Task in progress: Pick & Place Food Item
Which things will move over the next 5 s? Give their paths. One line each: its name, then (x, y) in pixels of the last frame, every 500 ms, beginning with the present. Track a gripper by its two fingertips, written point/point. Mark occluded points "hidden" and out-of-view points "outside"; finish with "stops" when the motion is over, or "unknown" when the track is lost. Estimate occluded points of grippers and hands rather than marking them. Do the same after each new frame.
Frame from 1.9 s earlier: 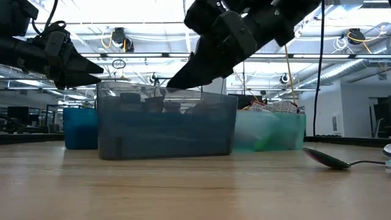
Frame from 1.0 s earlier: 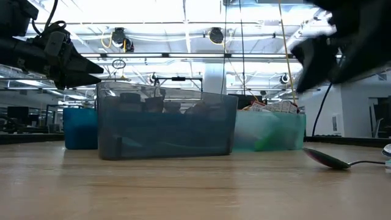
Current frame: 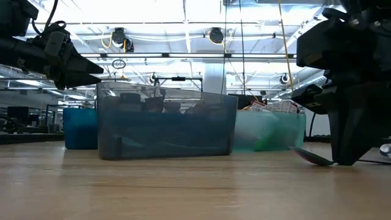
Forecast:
iridescent metal spoon: (337, 159) (299, 101) (216, 28) (195, 77) (174, 127) (166, 147) stops
silver spoon with pale handle: (388, 152) (388, 152) (388, 152) (388, 152) (388, 152) (388, 152) (388, 152) (388, 153) (385, 150) (312, 69) (211, 40)
robot's right gripper: (342, 173)/(341, 172) (292, 108)/(292, 108) (208, 18)/(208, 18) (168, 66)/(168, 66) (169, 89)/(169, 90) (260, 43)/(254, 54) (378, 79)/(370, 90) outside/(389, 150) outside (314, 73)/(314, 73) (256, 44)/(256, 44)

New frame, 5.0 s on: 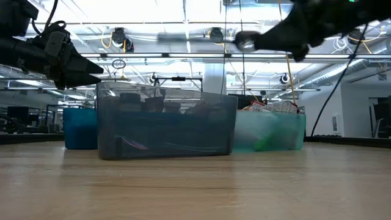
iridescent metal spoon: (166, 147) (166, 147) (158, 147) stops
silver spoon with pale handle: (211, 40) (158, 87) (153, 142) (153, 146) stops
gold spoon with blue handle: hidden hidden hidden hidden hidden hidden hidden hidden (378, 156) (302, 22) hidden
translucent gray bin: (166, 122) (166, 122) (156, 122) stops
robot's right gripper: (256, 44)/(256, 44) (202, 68)/(202, 68) (191, 77)/(193, 77) (224, 22)/(223, 32) outside/(363, 57) outside outside outside outside (312, 39)/(312, 40) outside

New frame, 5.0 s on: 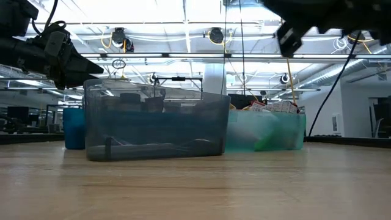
gold spoon with blue handle: hidden (157, 32) (145, 100) (151, 111) (156, 122) (147, 138) (142, 145) stops
robot's right gripper: outside (208, 46)/(208, 46) (187, 84)/(187, 84) (190, 96)/(190, 96) (202, 103)/(203, 103) (191, 104)/(192, 104) (238, 51)/(237, 63) outside outside outside outside

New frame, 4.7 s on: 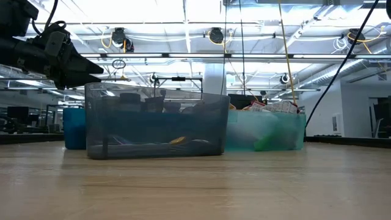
dark metal spoon: hidden hidden hidden (374, 12) (282, 101) (301, 131) (346, 146) (372, 155) (323, 105) (227, 36) (171, 75)
robot's right gripper: outside outside outside outside (246, 37)/(246, 37) (227, 52)/(227, 52) (351, 71)/(322, 83) outside/(369, 156) (325, 140)/(323, 140) (215, 3)/(215, 4) (160, 76)/(160, 76)

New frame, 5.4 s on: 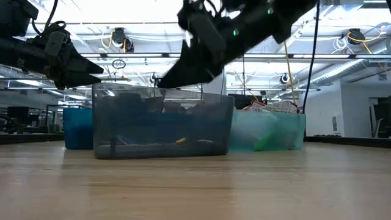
iridescent metal spoon: (162, 147) (162, 147) (162, 147) (162, 147) (162, 147) (162, 147) (162, 147) (162, 147) (159, 148) (155, 148) (155, 148)
silver spoon with pale handle: (158, 148) (158, 148) (158, 148) (158, 148) (158, 148) (158, 148) (158, 148) (158, 148) (153, 148) (149, 149) (149, 149)
dark metal spoon: (156, 140) (156, 143) (156, 143) (156, 143) (156, 143) (156, 143) (156, 143) (156, 143) (152, 143) (148, 144) (148, 144)
large silver spoon with light blue handle: hidden hidden hidden hidden hidden (357, 34) (294, 51) (189, 80) (155, 111) (158, 133) (158, 134)
translucent gray bin: (162, 122) (161, 122) (161, 122) (161, 122) (161, 122) (161, 122) (161, 122) (161, 122) (157, 122) (153, 122) (153, 122)
robot's right gripper: (161, 86)/(162, 87) (267, 37)/(261, 50) outside outside outside outside (283, 9)/(283, 9) (224, 59)/(224, 59) (199, 70)/(199, 70) (204, 72)/(205, 72) (337, 40)/(323, 62)

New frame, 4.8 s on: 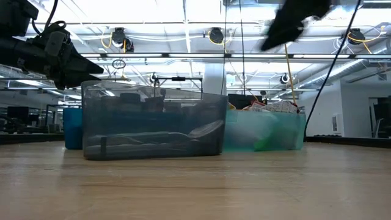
purple-gold spoon with teal handle: hidden hidden hidden hidden hidden hidden hidden (148, 103) (143, 135) (142, 141) (142, 141)
robot's right gripper: (258, 38)/(254, 50) outside outside outside outside outside (224, 61)/(224, 61) (188, 79)/(188, 79) (194, 72)/(197, 74) outside (323, 16)/(308, 31)

